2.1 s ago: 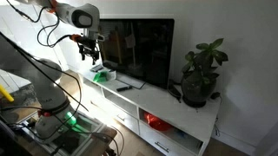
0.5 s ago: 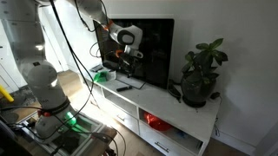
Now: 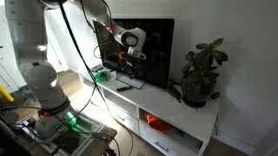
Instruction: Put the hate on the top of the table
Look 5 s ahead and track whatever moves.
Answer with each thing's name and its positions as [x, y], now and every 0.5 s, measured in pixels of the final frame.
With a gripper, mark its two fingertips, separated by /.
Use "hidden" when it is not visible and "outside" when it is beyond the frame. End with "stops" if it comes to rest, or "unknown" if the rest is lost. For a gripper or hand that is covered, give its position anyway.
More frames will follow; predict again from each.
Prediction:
gripper: [131, 79]/[124, 74] [131, 82]/[124, 77] [138, 103]/[131, 96] [140, 105]/[133, 99] [142, 112]/[135, 106] [148, 125]/[141, 117] [149, 125]/[142, 118] [147, 129]/[139, 121] [149, 132]/[143, 123] [153, 130]/[146, 120] [153, 127]/[147, 117]

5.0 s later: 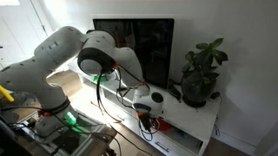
shiny red hat: [158, 119] [158, 119] [158, 119] [159, 120] [161, 125] [160, 132] [155, 133] [155, 129] [154, 124] [155, 113] [156, 104]
gripper: [153, 127]/[147, 117] [153, 126]/[148, 117] [152, 125]/[150, 121] [152, 124]/[152, 123] [152, 128]/[152, 128] [154, 132]/[153, 132] [149, 134]/[149, 134] [147, 132]/[147, 131] [150, 120]/[149, 120] [152, 106]/[151, 106] [153, 99]/[152, 100]

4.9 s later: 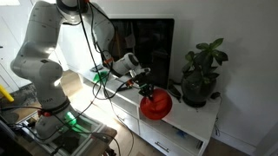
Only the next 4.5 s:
gripper: [153, 100]/[152, 100] [152, 99]/[151, 99] [153, 98]/[149, 101] [155, 97]/[146, 101] [155, 103]/[144, 104] [155, 100]/[144, 99] [146, 100]/[137, 96] [145, 98]/[138, 92] [148, 98]/[141, 91] [149, 97]/[142, 90]

